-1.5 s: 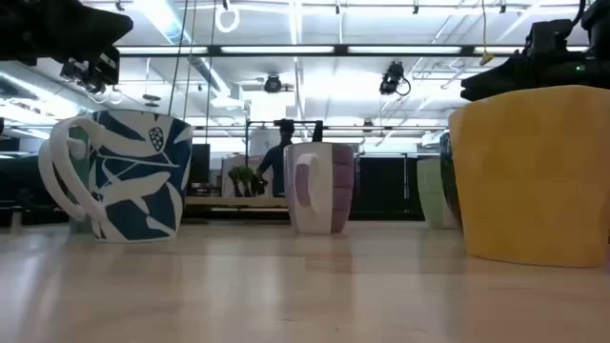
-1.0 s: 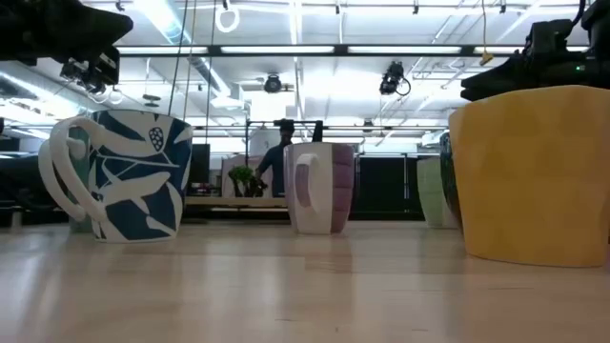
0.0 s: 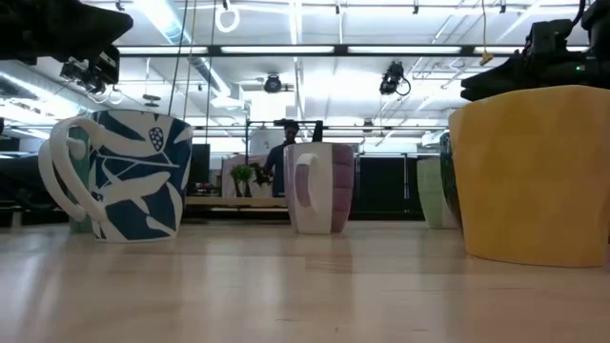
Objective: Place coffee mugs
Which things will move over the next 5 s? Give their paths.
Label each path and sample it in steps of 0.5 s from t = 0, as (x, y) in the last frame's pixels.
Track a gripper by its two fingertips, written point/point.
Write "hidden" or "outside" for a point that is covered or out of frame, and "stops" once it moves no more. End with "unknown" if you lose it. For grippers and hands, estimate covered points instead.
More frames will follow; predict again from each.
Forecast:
robot's left gripper: (132, 22)/(131, 22) outside outside (140, 4)/(139, 4) (148, 22)/(148, 21) (148, 24)/(148, 24) (148, 20)/(148, 20) (146, 8)/(145, 8) stops
robot's right gripper: (460, 86)/(460, 95) (462, 67)/(461, 80) (458, 52)/(455, 67) (417, 58)/(417, 71) (390, 82)/(393, 91) (395, 117)/(400, 121) (413, 138)/(421, 139) (428, 148)/(438, 150) (437, 167)/(449, 168) (445, 178)/(449, 178) (447, 178)/(448, 178)

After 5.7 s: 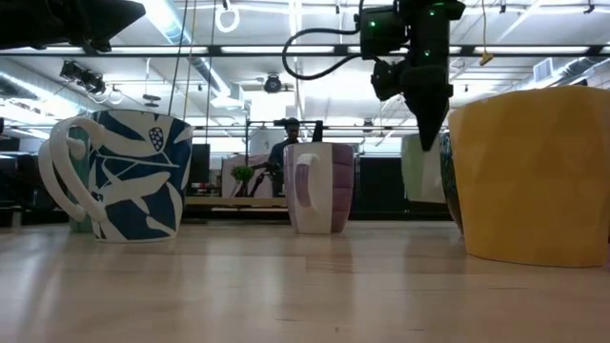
light green mug: (429, 169) (428, 175) (428, 182) (451, 184) hidden (466, 194) stops
robot's right gripper: (427, 149)/(427, 149) (427, 158)/(426, 158) (431, 164)/(430, 164) (444, 166)/(447, 166) (445, 168)/(448, 168) (440, 177)/(443, 177) (422, 173)/(435, 176) (439, 150)/(451, 153) (489, 151)/(470, 156) (493, 175)/(469, 177) (485, 183)/(472, 184)

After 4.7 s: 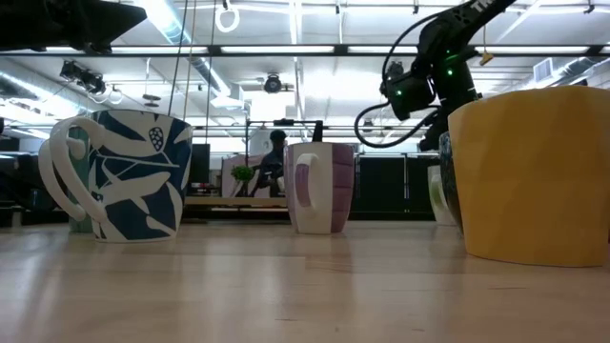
light green mug: (462, 195) (463, 195) (462, 195) (458, 195) (455, 195) (455, 195) (452, 195) (449, 195) (448, 195) (449, 194) (455, 189)
robot's right gripper: (497, 178)/(475, 180) (482, 184)/(474, 185) (473, 184)/(472, 184) (448, 182)/(451, 183) (433, 173)/(445, 176) (475, 152)/(469, 154) (500, 159)/(489, 160) (496, 159)/(485, 158) (487, 159)/(471, 159) (483, 183)/(468, 181) (479, 185)/(477, 185)

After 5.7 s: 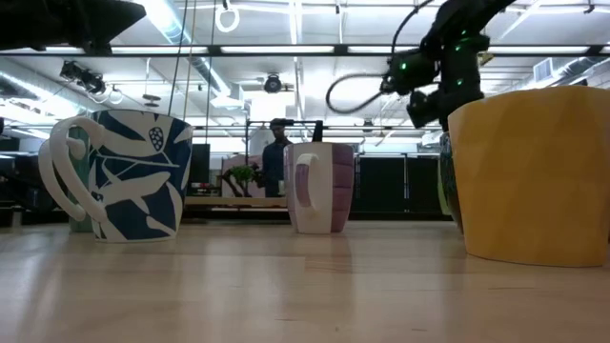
light green mug: (463, 183) (435, 165) (404, 137) (369, 93) (337, 65) (295, 73) (280, 124) (285, 153) (285, 148) (284, 139) (282, 130)
robot's left gripper: (146, 9)/(146, 9) (145, 6)/(145, 6) (145, 6)/(145, 6) (149, 14)/(148, 14) (171, 9)/(171, 9) (184, 0)/(184, 0) (173, 24)/(173, 24) (182, 36)/(182, 36) (194, 58)/(194, 58) (195, 57)/(195, 57) (215, 89)/(215, 89)
robot's right gripper: (467, 172)/(467, 173) (432, 177)/(433, 177) (404, 113)/(404, 113) (372, 66)/(373, 67) (346, 44)/(346, 46) (301, 52)/(301, 54) (278, 123)/(278, 124) (292, 139)/(292, 140) (296, 148)/(295, 148) (285, 142)/(284, 143) (295, 125)/(294, 126)

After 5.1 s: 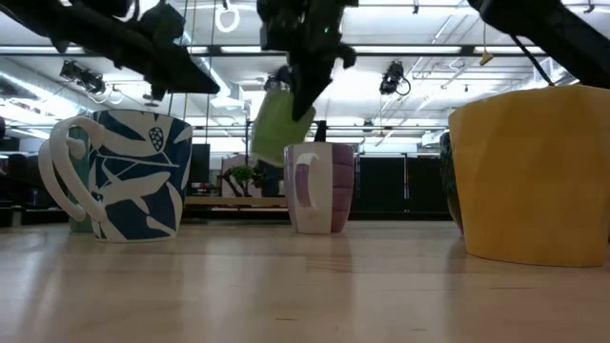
light green mug: (282, 128) (279, 109) (277, 90) (274, 75) (272, 76) (271, 77) (264, 72) (260, 76) (264, 97) (268, 115) (272, 132)
robot's left gripper: (221, 91)/(221, 91) (240, 80)/(242, 73) (252, 82)/(253, 75) (252, 79)/(253, 77) (252, 81)/(253, 79) (252, 80)/(253, 78) (253, 77)/(253, 75) (253, 83)/(253, 82) (264, 103)/(264, 102) (268, 125)/(268, 124) (269, 139)/(270, 138)
robot's right gripper: (297, 114)/(296, 114) (297, 70)/(295, 70) (300, 64)/(298, 65) (292, 61)/(288, 62) (290, 65)/(286, 66) (293, 67)/(290, 68) (295, 66)/(289, 69) (298, 59)/(292, 61) (311, 32)/(305, 35) (321, 26)/(316, 32) (306, 41)/(303, 47)

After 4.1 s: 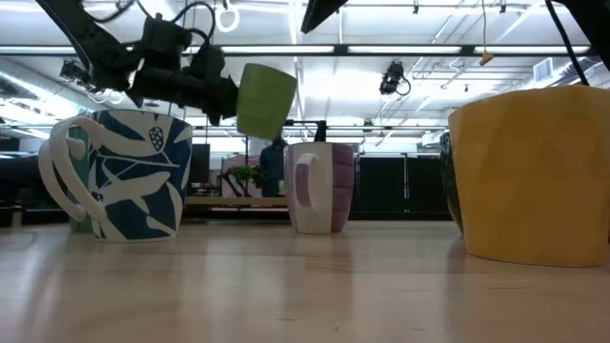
light green mug: (265, 101) (269, 118) (273, 135) (276, 152) (274, 159) (272, 164) (269, 166) (266, 167) stops
robot's left gripper: (265, 107)/(265, 106) (269, 127)/(269, 126) (271, 139)/(272, 138) (271, 157)/(271, 156) (266, 168)/(267, 167) (266, 169)/(267, 168) (265, 171)/(266, 170) (263, 167)/(266, 164) (253, 167)/(257, 164) (250, 171)/(254, 168) (247, 174)/(251, 171)
robot's right gripper: (312, 28)/(307, 31) (321, 24)/(317, 31) (304, 48)/(301, 54) (303, 74)/(299, 79) (304, 77)/(300, 82) (297, 78)/(294, 84) (299, 94)/(296, 99) (300, 94)/(297, 99) (300, 85)/(297, 89) (302, 86)/(299, 90) (305, 87)/(301, 92)

